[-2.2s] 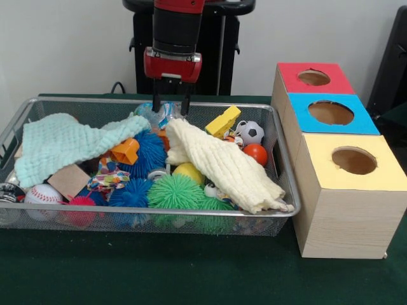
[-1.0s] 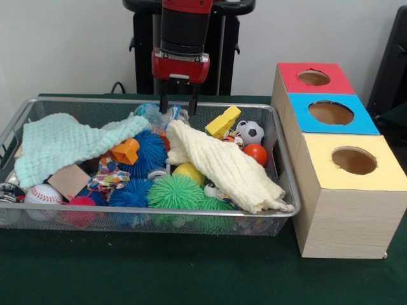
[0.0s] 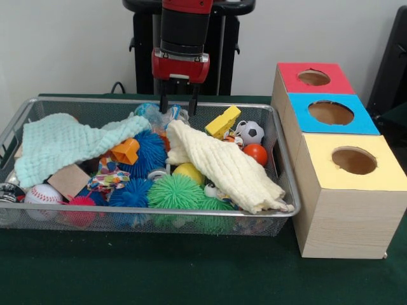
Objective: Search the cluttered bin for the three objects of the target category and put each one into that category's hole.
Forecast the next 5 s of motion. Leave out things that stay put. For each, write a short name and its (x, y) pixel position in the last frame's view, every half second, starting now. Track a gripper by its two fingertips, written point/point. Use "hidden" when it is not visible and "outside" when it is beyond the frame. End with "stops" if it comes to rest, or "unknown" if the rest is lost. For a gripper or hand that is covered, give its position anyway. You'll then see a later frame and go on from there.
crushed clear plastic bottle: (165, 118) (168, 119) (173, 123) (173, 123) (170, 116) (166, 107) (169, 95) (189, 85) (220, 75) (242, 65) (257, 60)
gripper: (185, 114)/(164, 112) (183, 114)/(167, 113) (174, 113)/(174, 113) (174, 114)/(174, 114) (173, 110)/(173, 110) (168, 98)/(168, 98) (165, 87)/(165, 87) (185, 79)/(185, 79) (219, 68)/(219, 68) (239, 58)/(239, 58) (253, 53)/(253, 53)

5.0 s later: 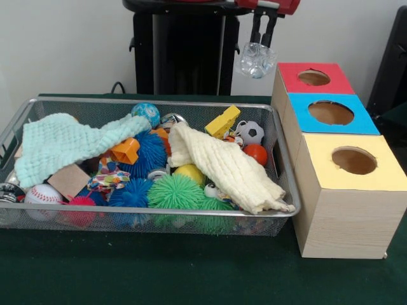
crushed clear plastic bottle: (257, 60) (275, 62) (290, 64) (297, 66) (306, 69) (315, 69) (320, 69) (322, 71) (325, 78) (330, 83) (333, 86)
gripper: (253, 53)/(253, 53) (274, 54)/(274, 54) (289, 56)/(289, 56) (296, 58)/(296, 58) (305, 61)/(305, 61) (315, 63)/(315, 63) (318, 60)/(318, 60) (321, 63)/(321, 63) (324, 69)/(324, 69) (328, 76)/(328, 76) (333, 78)/(333, 78)

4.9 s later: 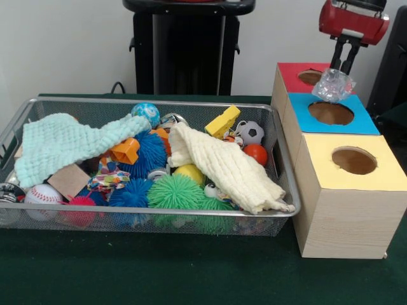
crushed clear plastic bottle: (333, 86) (334, 88) (332, 91) (331, 93) (331, 92) (327, 88) (326, 86) (334, 88) (339, 89) (334, 90) (324, 93)
gripper: (332, 78)/(332, 78) (334, 79)/(334, 79) (332, 82)/(332, 82) (331, 83)/(331, 83) (331, 83)/(331, 83) (327, 80)/(327, 80) (321, 76)/(321, 76) (330, 78)/(330, 78) (341, 80)/(341, 80) (335, 81)/(335, 81) (323, 85)/(323, 85)

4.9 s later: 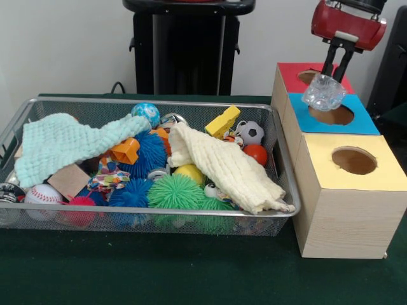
crushed clear plastic bottle: (324, 93) (321, 97) (321, 102) (329, 105) (334, 107) (329, 108) (331, 109) (332, 111) hidden hidden hidden
gripper: (324, 84)/(324, 84) (321, 87)/(321, 87) (320, 94)/(320, 94) (327, 96)/(327, 96) (336, 98)/(336, 98) (345, 103)/(322, 95) (344, 103)/(321, 95) (352, 94)/(328, 87) (371, 61)/(346, 55) (360, 47)/(333, 42) (286, 64)/(258, 58)

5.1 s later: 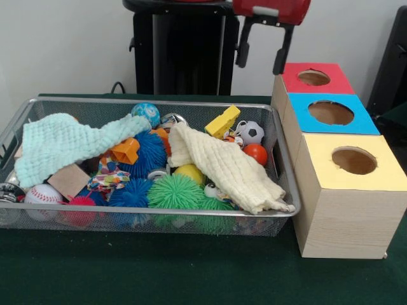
gripper: (265, 72)/(238, 66) (261, 83)/(236, 79) (267, 89)/(243, 86) (251, 90)/(227, 88) (234, 90)/(211, 88) (223, 90)/(200, 89) (202, 88)/(179, 87) (175, 86)/(151, 86) (160, 85)/(137, 86) (154, 80)/(131, 81) (138, 78)/(115, 80)

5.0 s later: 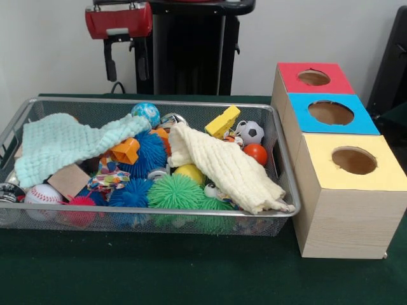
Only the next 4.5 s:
gripper: (138, 78)/(114, 80) (140, 92)/(116, 93) (148, 101)/(125, 102) (121, 104)/(96, 102) (97, 108)/(73, 107) (118, 121)/(95, 121) (127, 129)/(105, 129) (123, 133)/(101, 132) (125, 134)/(104, 134) (115, 136)/(115, 136)

